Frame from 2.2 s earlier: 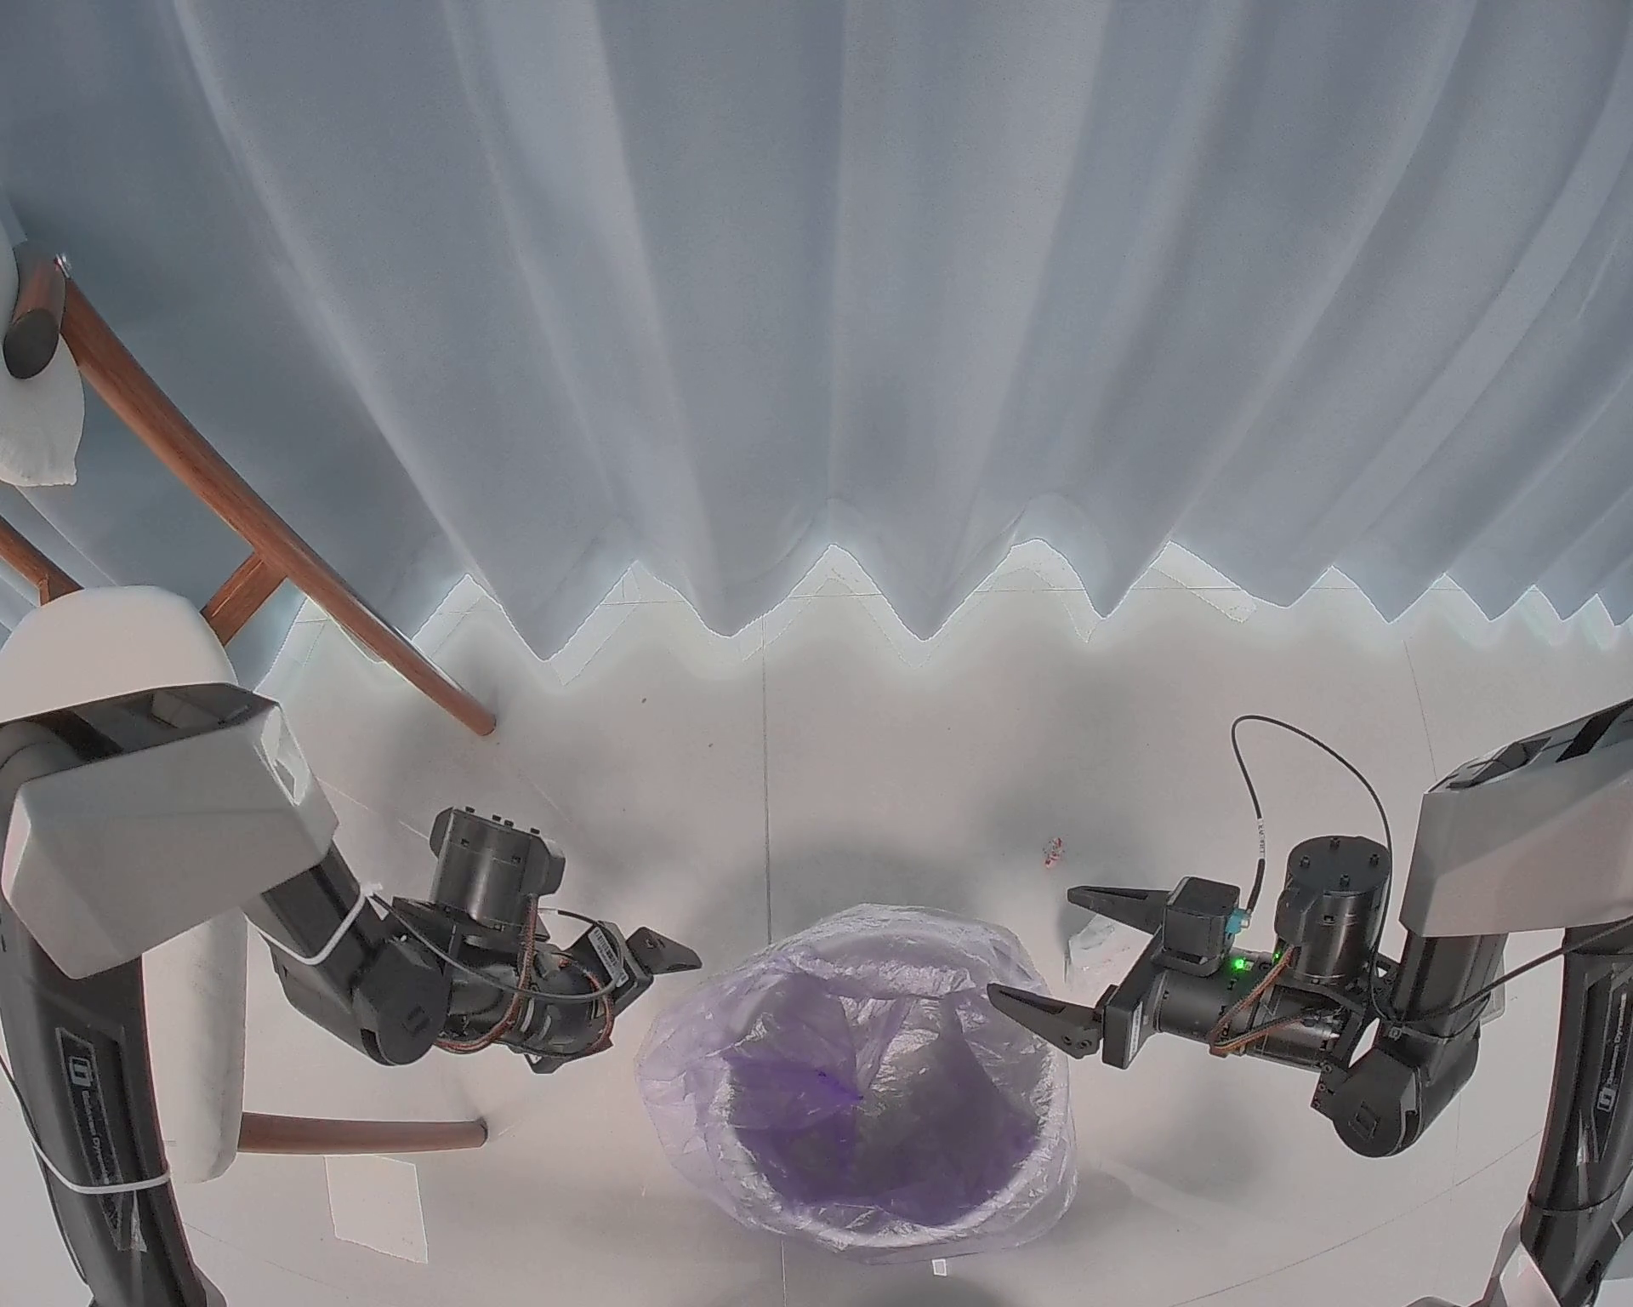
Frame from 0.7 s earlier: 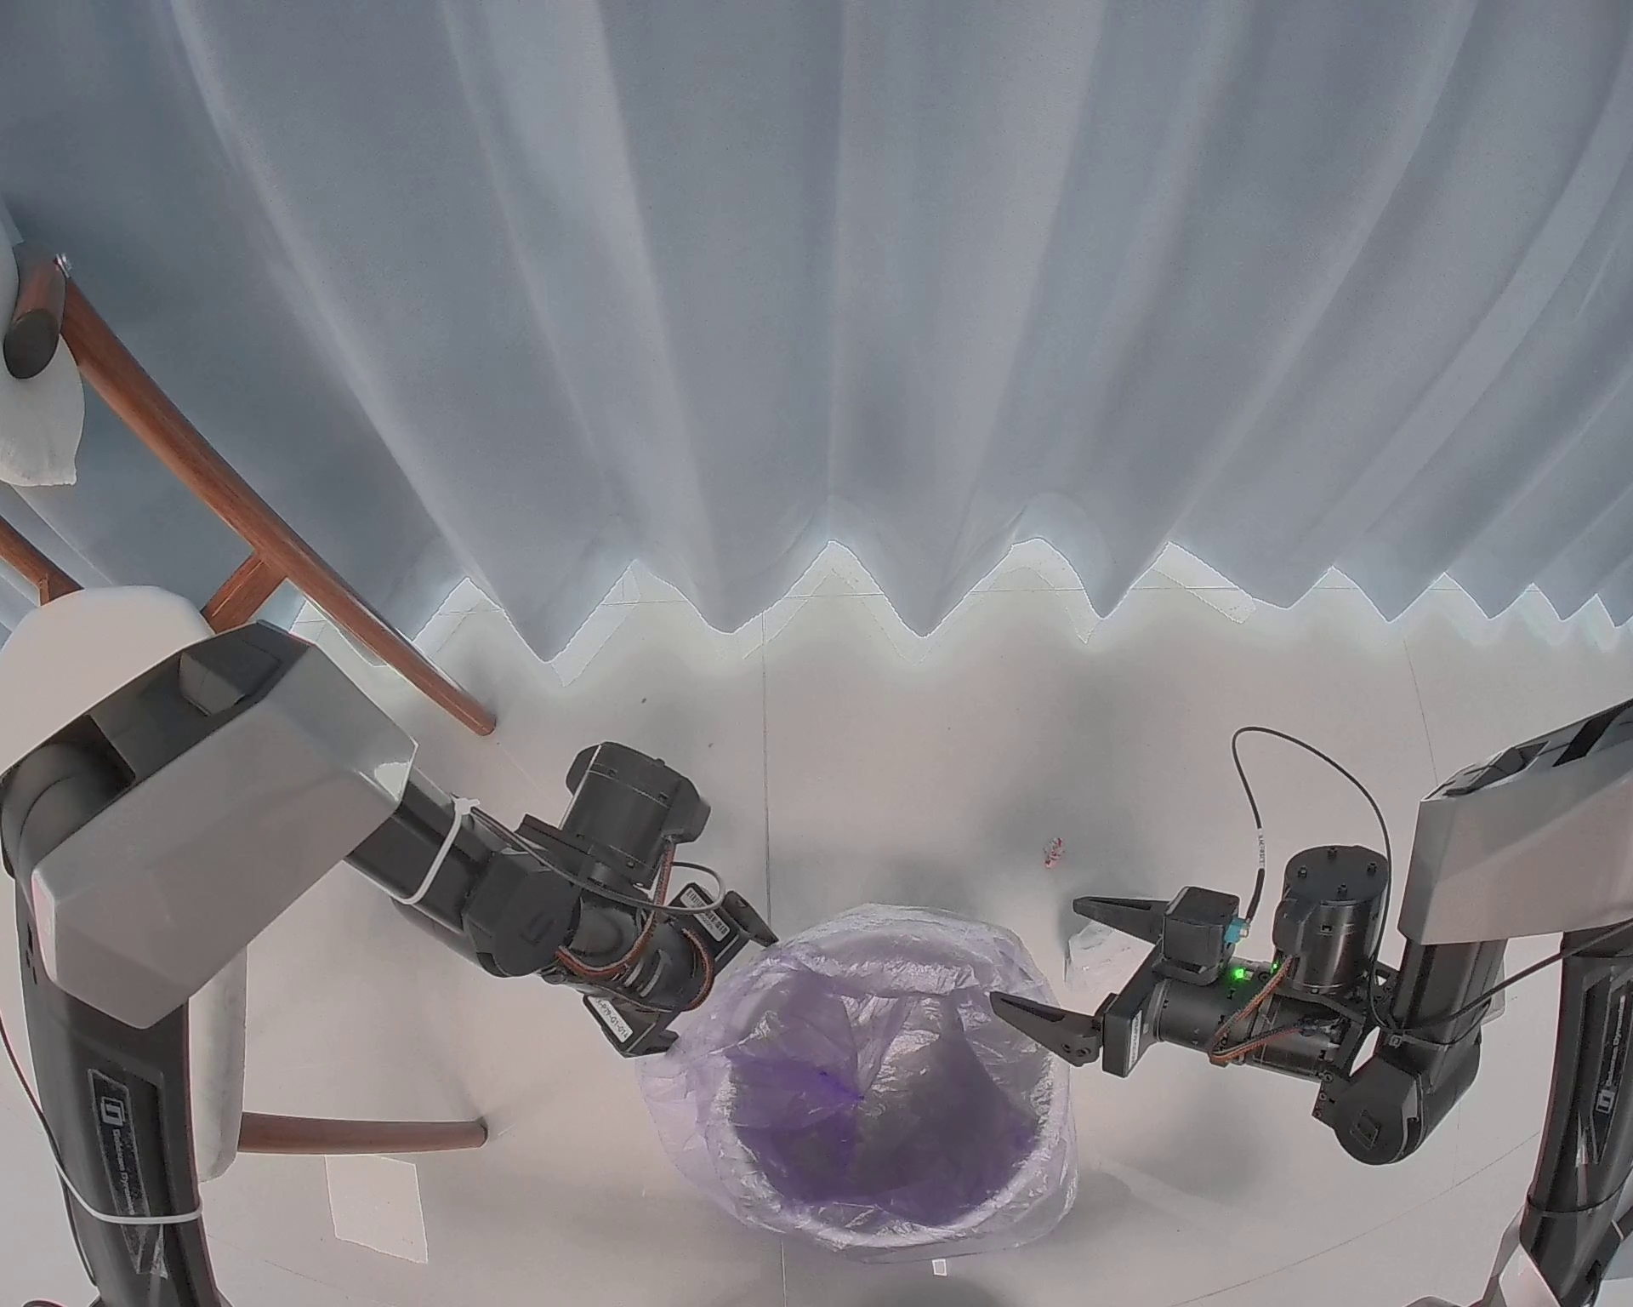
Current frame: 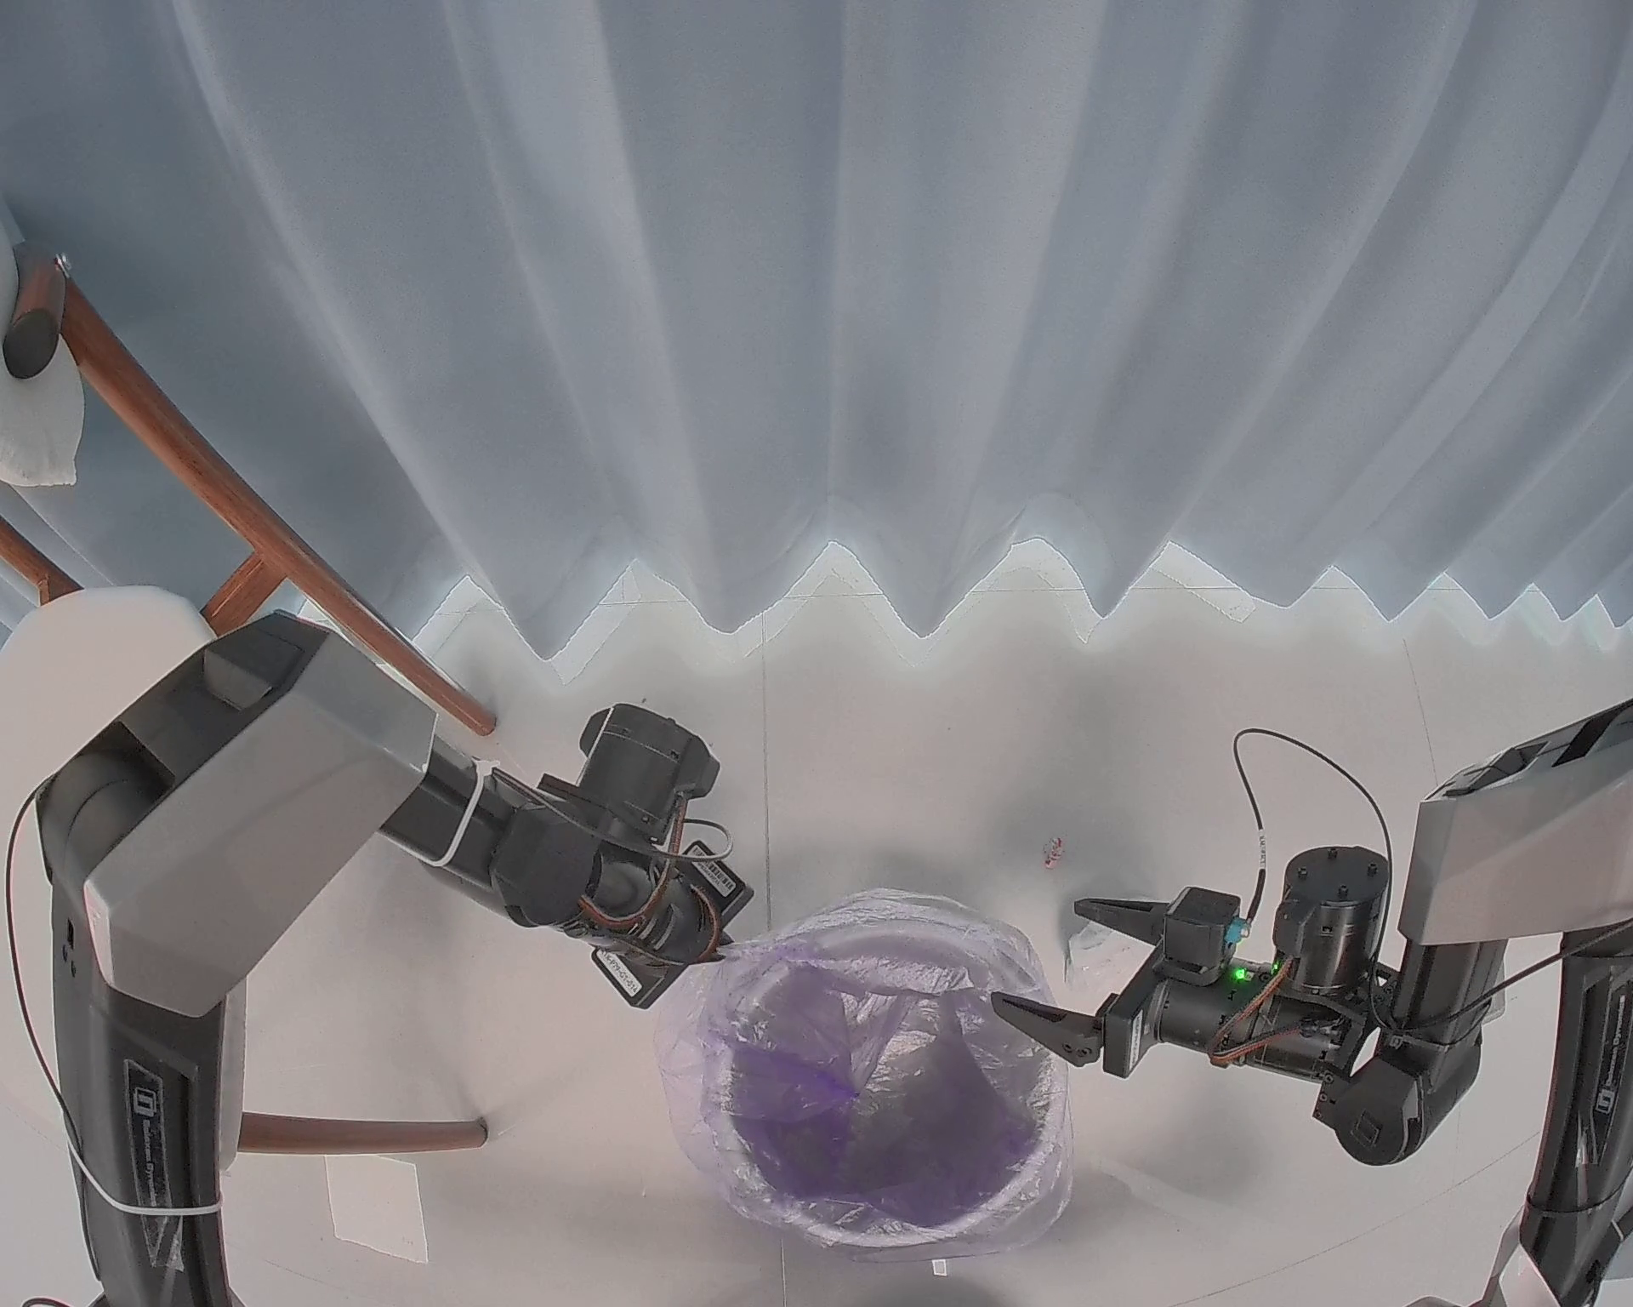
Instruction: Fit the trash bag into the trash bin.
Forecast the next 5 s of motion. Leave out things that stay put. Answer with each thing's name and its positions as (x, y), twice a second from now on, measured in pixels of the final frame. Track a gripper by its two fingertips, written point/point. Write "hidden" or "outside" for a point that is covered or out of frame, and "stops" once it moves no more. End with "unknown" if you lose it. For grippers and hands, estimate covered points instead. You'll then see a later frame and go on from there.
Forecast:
purple trash bag: (870, 1075) (868, 1076) (865, 1077) (865, 1077) (865, 1077) (865, 1077) (859, 1056) (845, 1002) (841, 936) (842, 901) (842, 901)
round trash bin: (885, 1087) (885, 1087) (885, 1087) (885, 1087) (885, 1087) (885, 1087) (876, 1060) (852, 992) (851, 920) (857, 888) (857, 888)
robot's left gripper: (724, 953)/(729, 948) (712, 945)/(718, 942) (687, 954)/(773, 899) (599, 933)/(711, 857) (602, 1022)/(748, 1012) (656, 1079)/(795, 1084) (696, 1080)/(768, 1083) (690, 975)/(705, 976) (718, 843)/(748, 850) (667, 807)/(783, 838) (644, 876)/(767, 923)
robot's right gripper: (999, 1011)/(1078, 923) (1001, 1012)/(1080, 925) (1009, 1015)/(1088, 930) (1019, 1009)/(1103, 931) (1022, 1010)/(1110, 937) (1023, 1009)/(1110, 937) (1024, 1003)/(1113, 935) (1026, 1020)/(1116, 951) (1044, 1012)/(1134, 948) (1081, 964)/(1169, 913) (1110, 932)/(1177, 869)

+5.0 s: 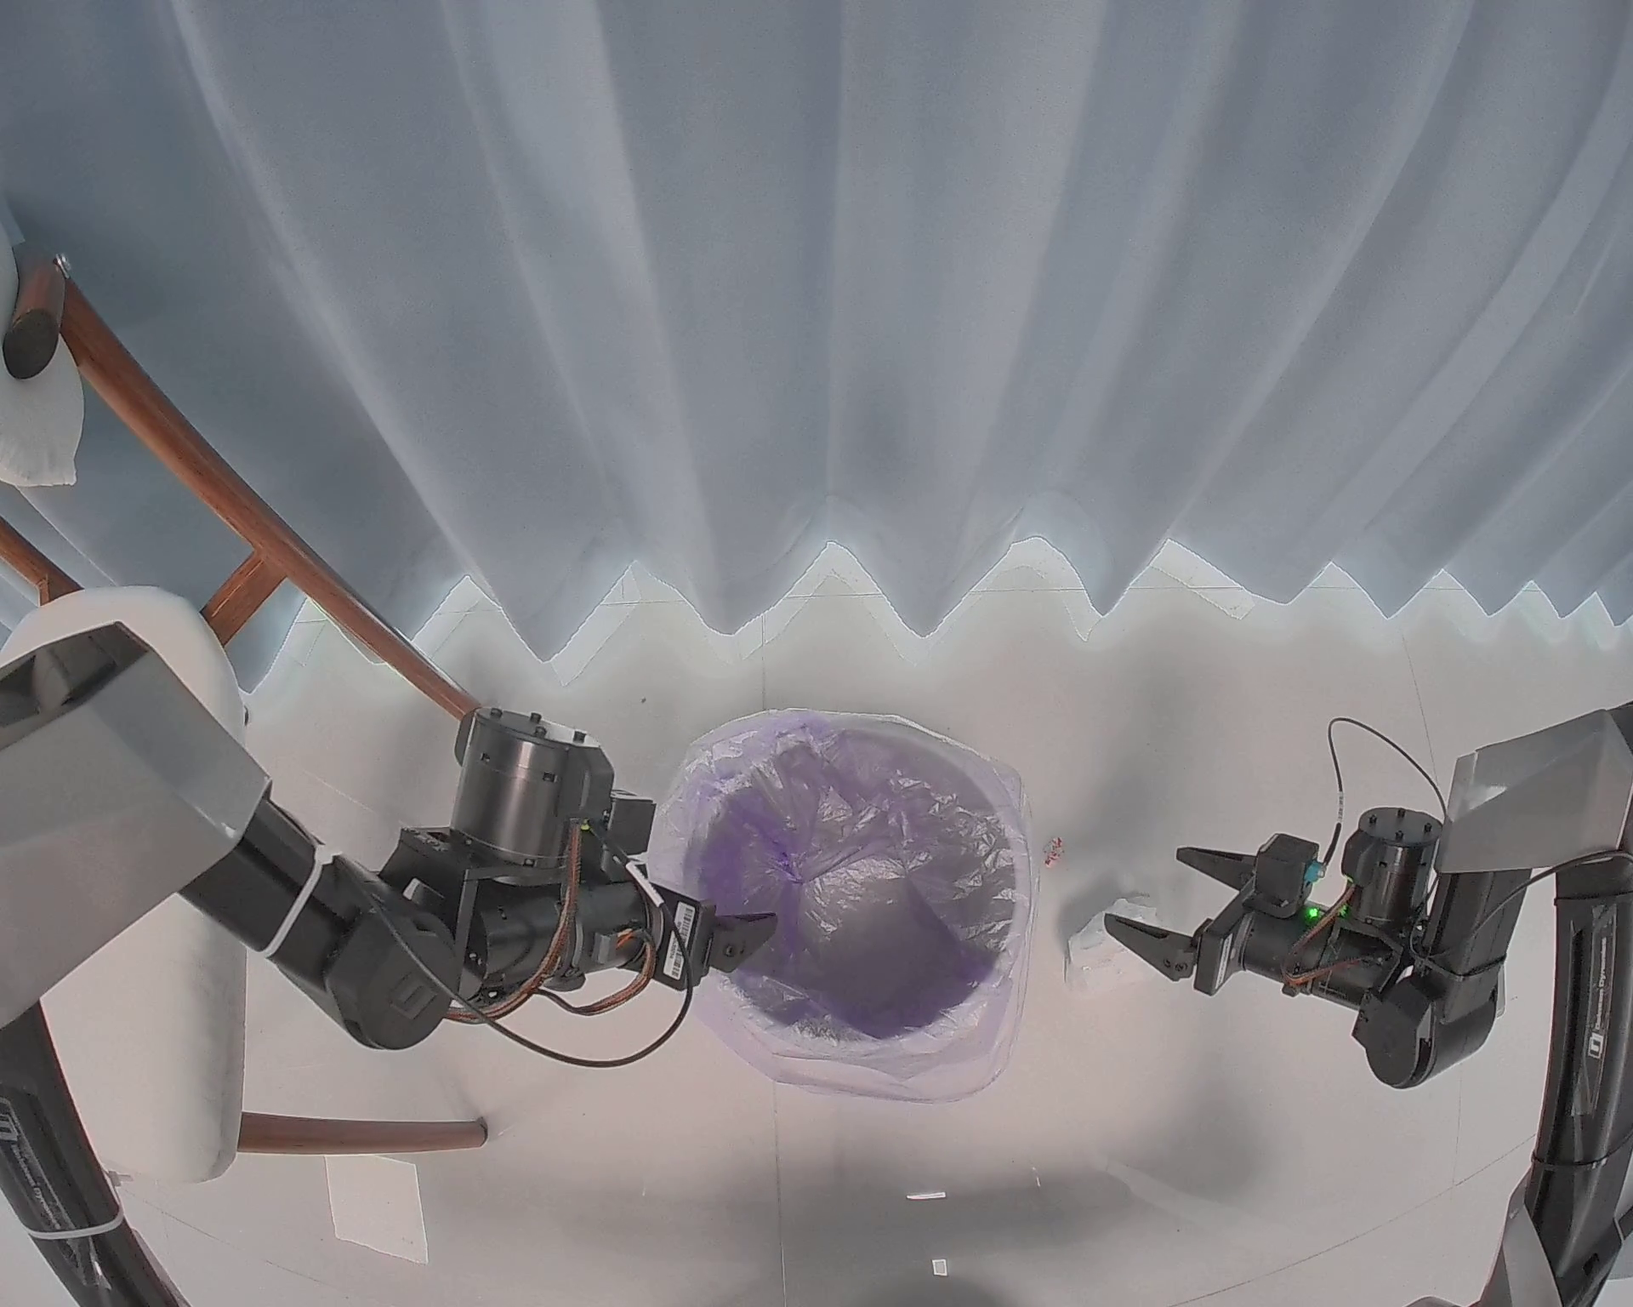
robot's left gripper: (644, 876)/(767, 923) (581, 869)/(713, 891) (558, 879)/(688, 901) (558, 889)/(689, 913) (553, 891)/(684, 914) (555, 898)/(685, 921) (549, 900)/(679, 928) (550, 899)/(682, 927) (539, 864)/(672, 890) (508, 819)/(643, 842) (412, 735)/(532, 724)
robot's right gripper: (1110, 932)/(1177, 869) (1069, 939)/(1114, 850) (1028, 963)/(1058, 861) (1019, 997)/(1039, 894) (1008, 1010)/(1025, 906) (1001, 984)/(1009, 928) (1022, 919)/(1024, 913) (1039, 921)/(1041, 915) (1041, 929)/(1047, 917) (1077, 979)/(1122, 906) (1208, 968)/(1278, 915)

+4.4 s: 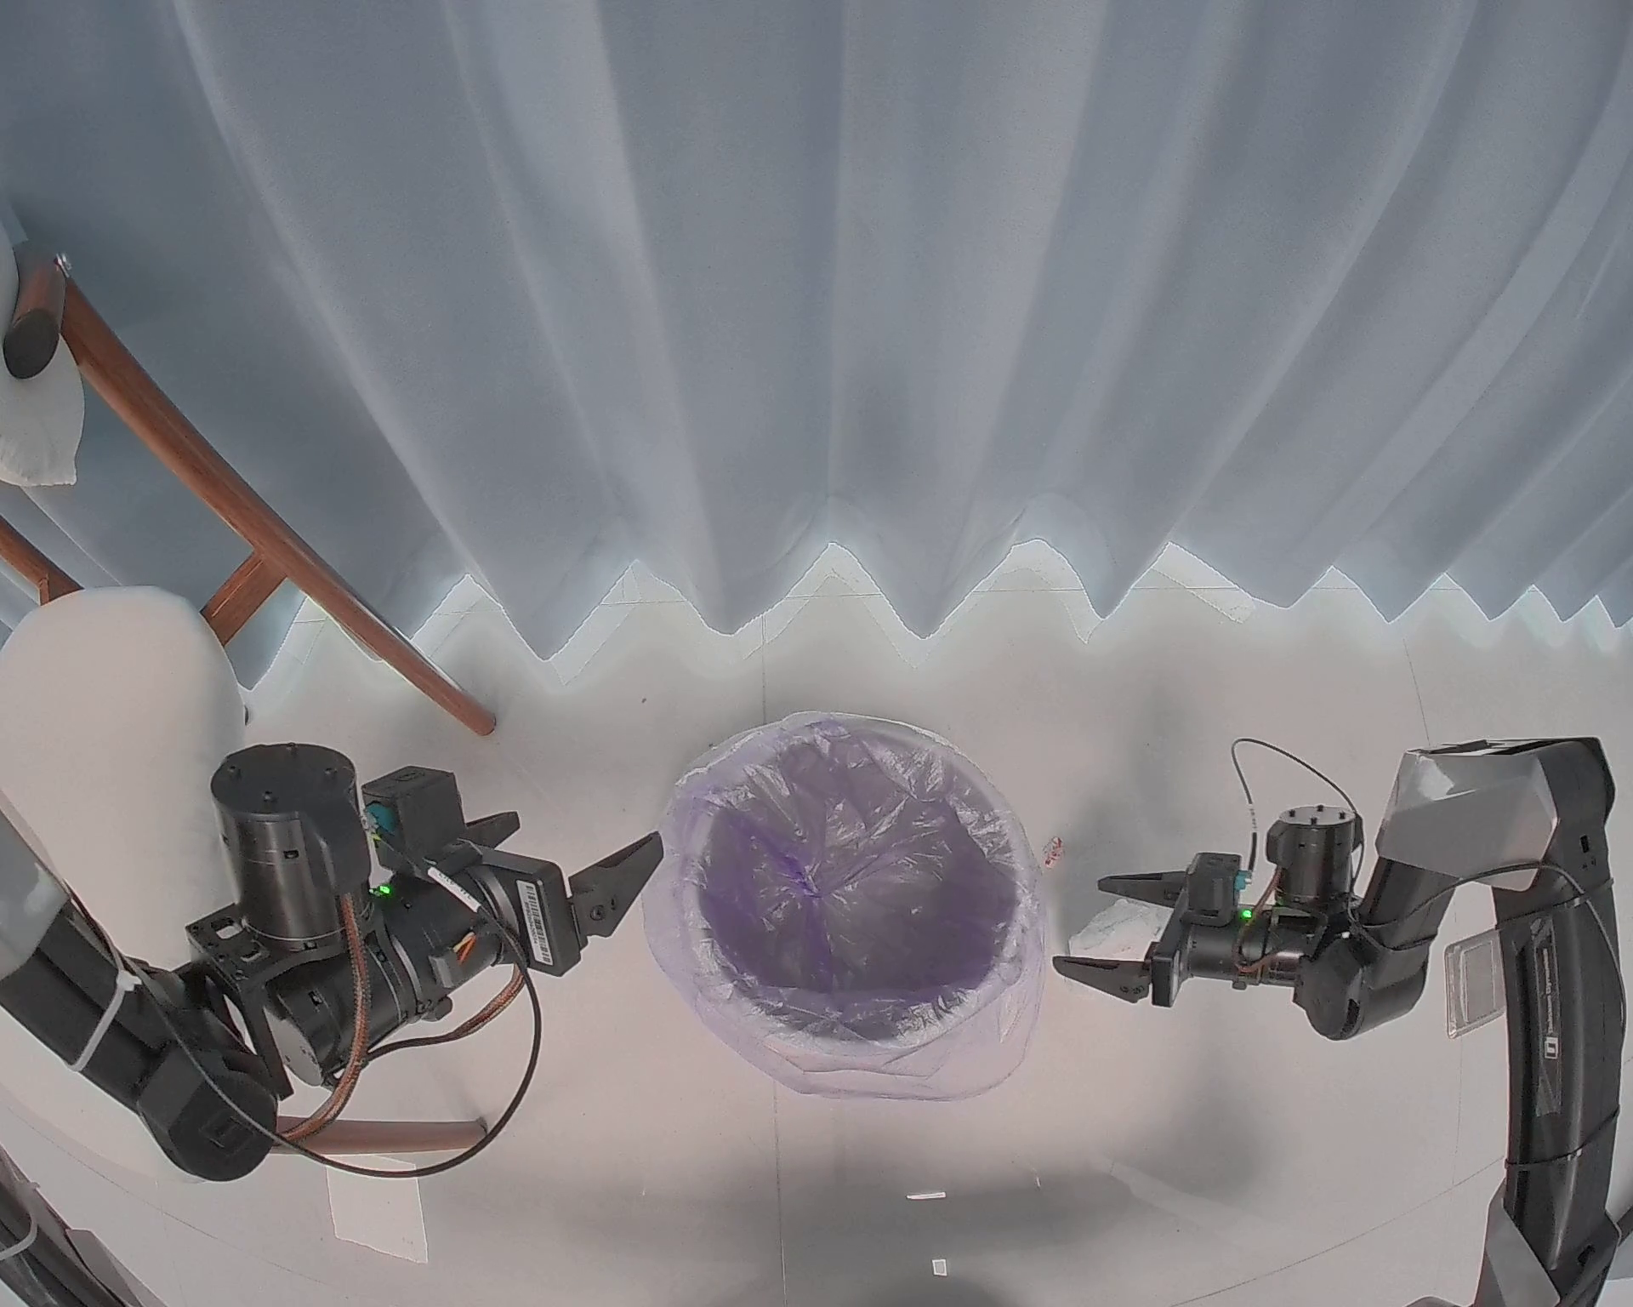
purple trash bag: (845, 906) (844, 895) (843, 884) (842, 873) (827, 771) (814, 761) (816, 814) (816, 814) (816, 814) (816, 814) (816, 776)
round trash bin: (857, 888) (856, 877) (854, 866) (852, 855) (834, 750) (819, 738) (819, 791) (819, 791) (819, 791) (819, 791) (819, 753)
crumpled white paper: (1115, 947) (1114, 938) (1113, 928) (1113, 919) (1095, 832) (1082, 822) (1087, 870) (1100, 891) (1100, 893) (1100, 893) (1096, 862)
robot's left gripper: (518, 824)/(654, 847) (432, 741)/(559, 741) (365, 746)/(425, 677) (434, 816)/(469, 740) (450, 826)/(495, 769) (401, 886)/(470, 874) (394, 887)/(463, 877) (386, 880)/(457, 870) (376, 870)/(448, 860) (317, 838)/(381, 826) (258, 835)/(301, 824)
robot's right gripper: (1060, 969)/(1101, 896) (1171, 1006)/(1234, 943) (1291, 990)/(1368, 955) (1304, 991)/(1385, 960) (1147, 813)/(1242, 802) (1042, 815)/(1136, 808) (1070, 826)/(1161, 822) (1079, 849)/(1127, 846) (1123, 800)/(1129, 800) (1153, 729)/(1159, 729) (1150, 819)/(1169, 816)

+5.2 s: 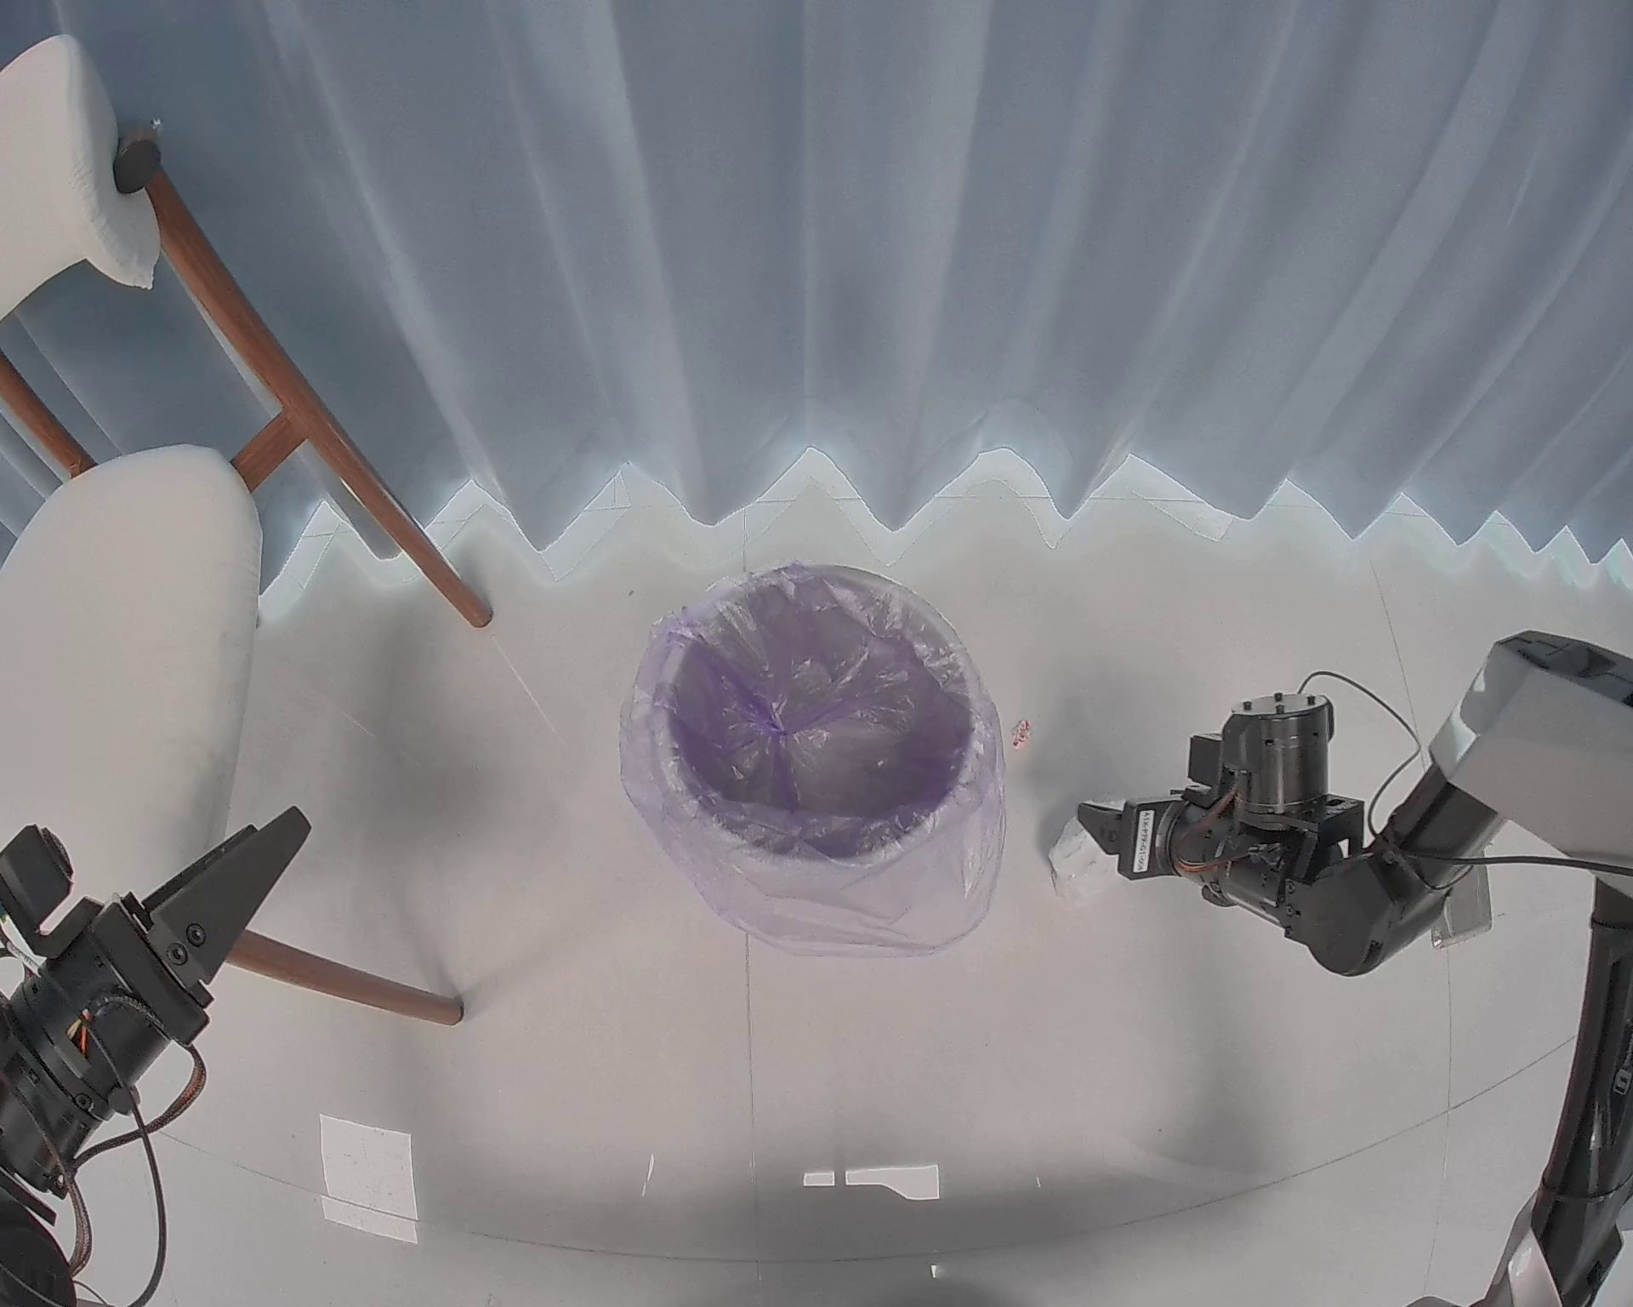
purple trash bag: (816, 761) (814, 707) (814, 696) (815, 690) (816, 685) (816, 699) (815, 725) (814, 750) (814, 753) (815, 740) (816, 728)
round trash bin: (819, 738) (816, 684) (816, 674) (818, 667) (819, 662) (819, 675) (819, 699) (819, 723) stops
crumpled white paper: (1095, 850) (1092, 796) (1105, 769) (1132, 703) (1000, 644) (889, 647) (857, 683) (824, 718) (812, 739) (813, 750) (814, 761)
robot's left gripper: (256, 835)/(298, 825) (254, 835)/(303, 829) (250, 834)/(302, 825) (245, 832)/(300, 823) (244, 831)/(300, 825) (231, 837)/(291, 836) (228, 914)/(288, 915) (193, 877)/(244, 883) (187, 874)/(237, 882) (171, 914)/(217, 949) (144, 1031)/(211, 1126)
robot's right gripper: (1084, 816)/(1172, 806) (1030, 794)/(1126, 790) (1068, 771)/(1116, 772) (1138, 726)/(1147, 726) (992, 653)/(1003, 649) (835, 619)/(847, 613) (823, 678)/(834, 672) (831, 746)/(842, 740) (788, 750)/(894, 691) (1042, 604)/(1155, 567) (1408, 705)/(1496, 672)

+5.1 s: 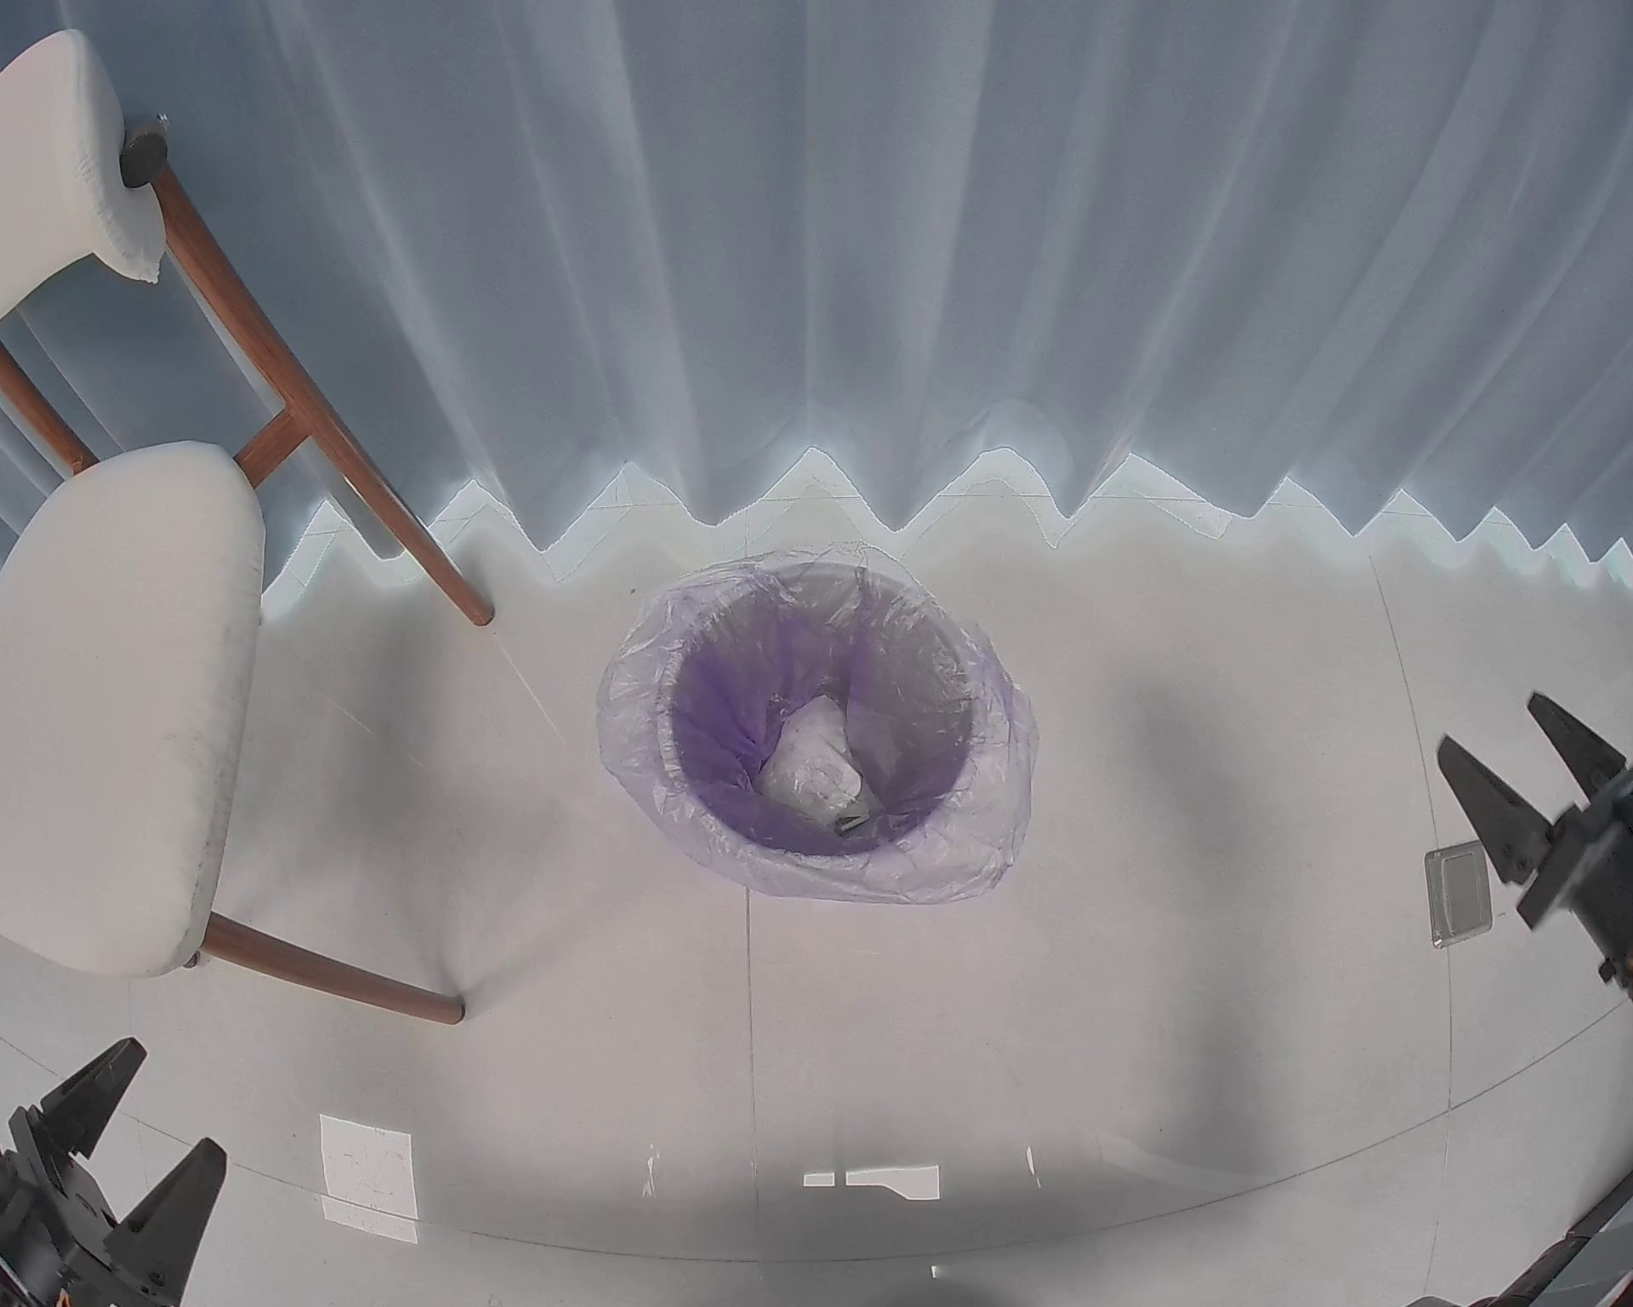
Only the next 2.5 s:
robot's left gripper: (141, 1046)/(215, 1146) (143, 1103)/(248, 1191) (148, 1123)/(285, 1253) (67, 1101)/(173, 1143) (110, 1117)/(235, 1196) unknown
robot's right gripper: (1446, 757)/(1529, 715) (1519, 1050)/(1601, 987) (1516, 1121)/(1599, 1046) (1520, 1119)/(1604, 1043) (1512, 1131)/(1598, 1045) unknown

